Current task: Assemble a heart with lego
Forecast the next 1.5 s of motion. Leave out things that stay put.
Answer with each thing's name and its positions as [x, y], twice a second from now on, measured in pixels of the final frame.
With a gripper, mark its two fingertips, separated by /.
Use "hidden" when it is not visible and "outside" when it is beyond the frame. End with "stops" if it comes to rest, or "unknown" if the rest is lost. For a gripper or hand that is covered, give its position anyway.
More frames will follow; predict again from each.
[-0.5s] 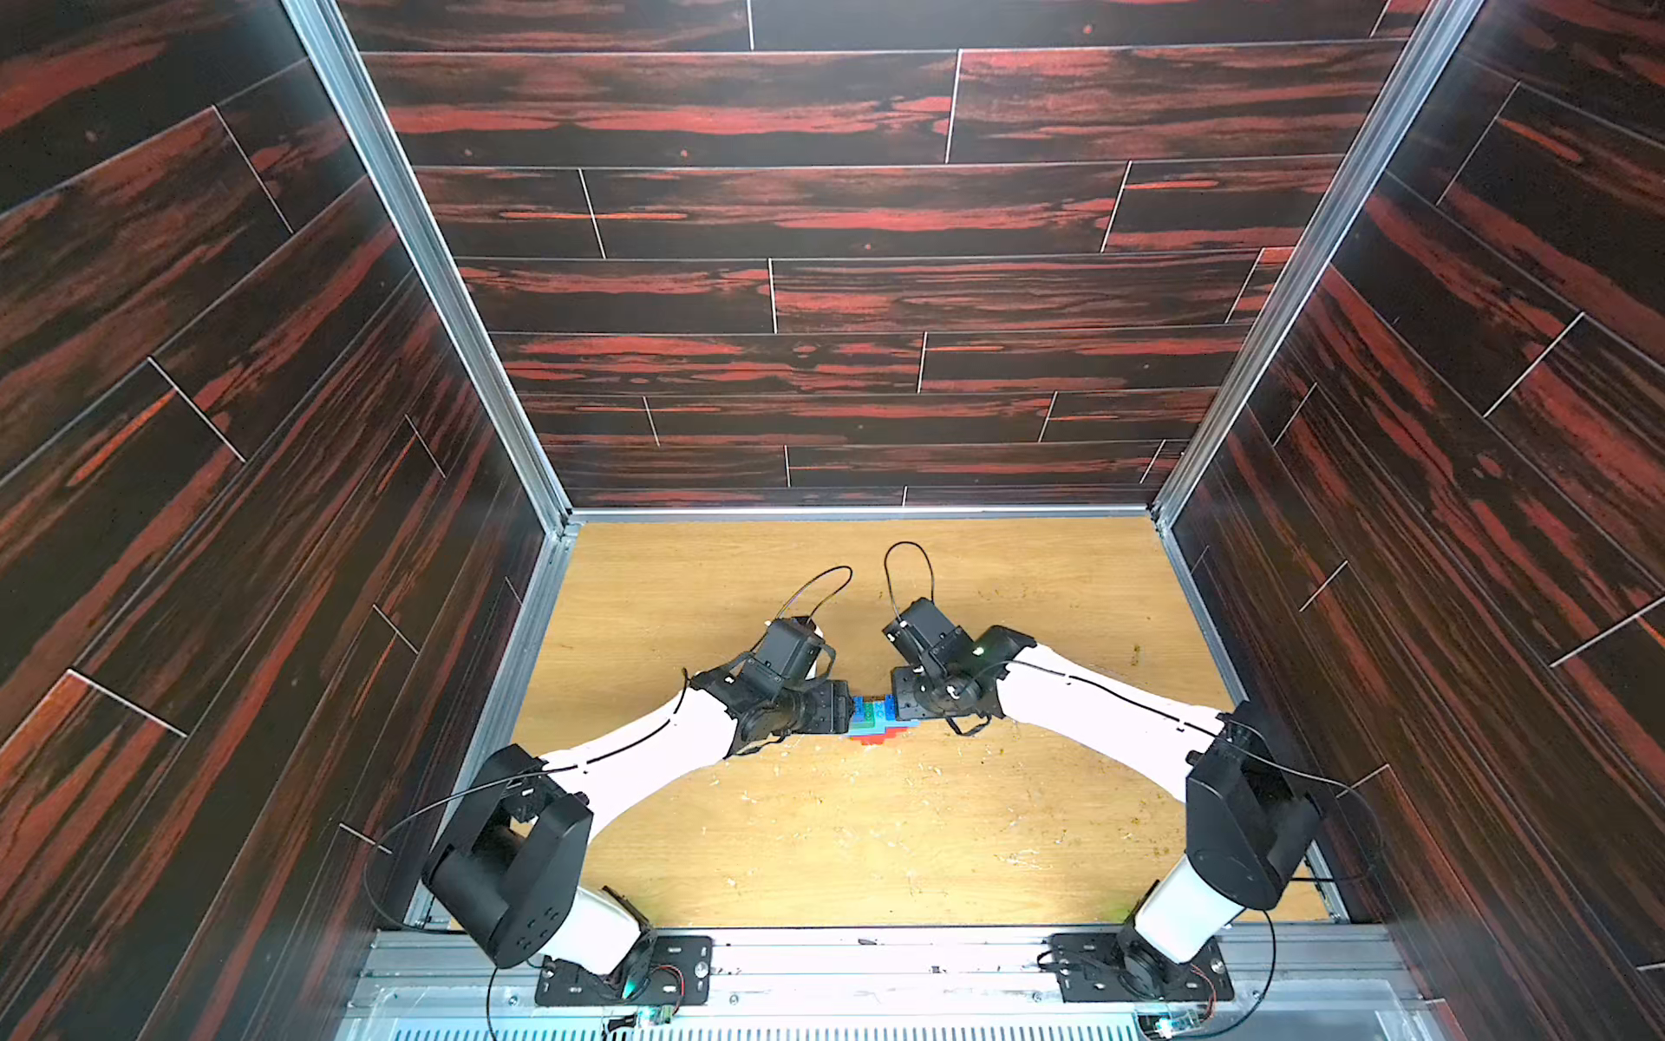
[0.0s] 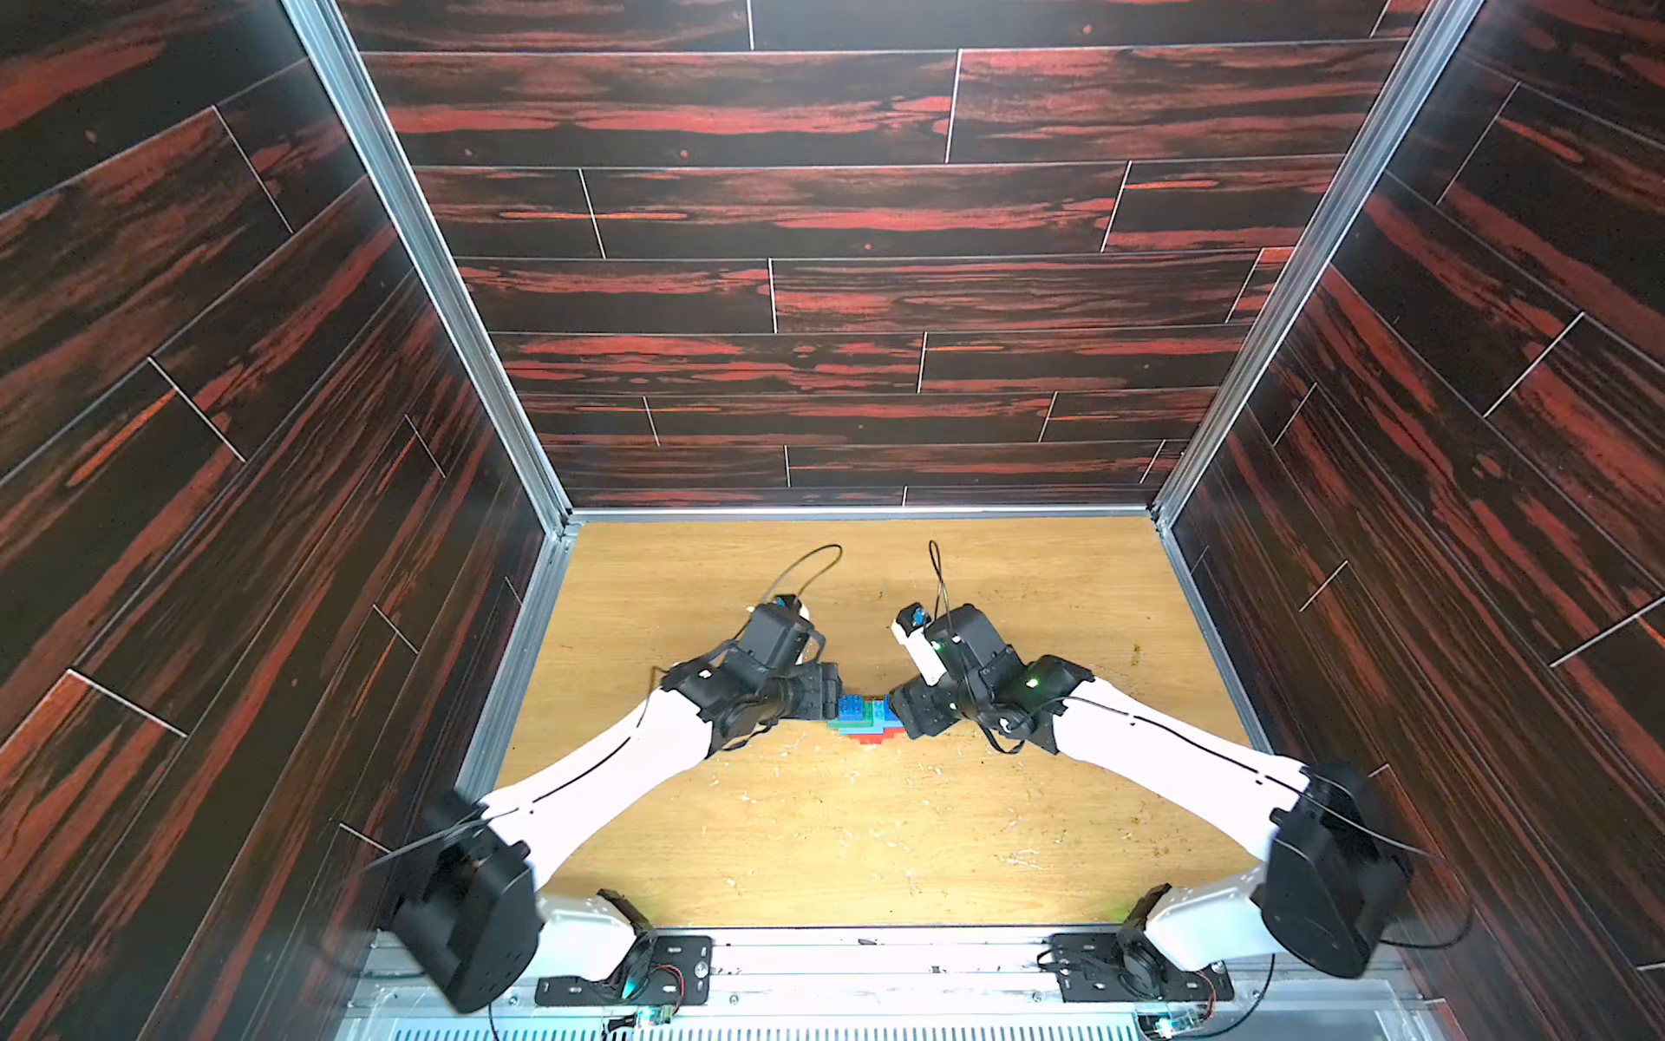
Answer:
robot's left gripper: [792, 688]/[841, 689] [750, 680]/[802, 675] [719, 674]/[771, 662] [593, 660]/[660, 631]
robot's right gripper: [890, 703]/[935, 676] [871, 718]/[884, 702] [873, 718]/[886, 714] [988, 623]/[1047, 625]

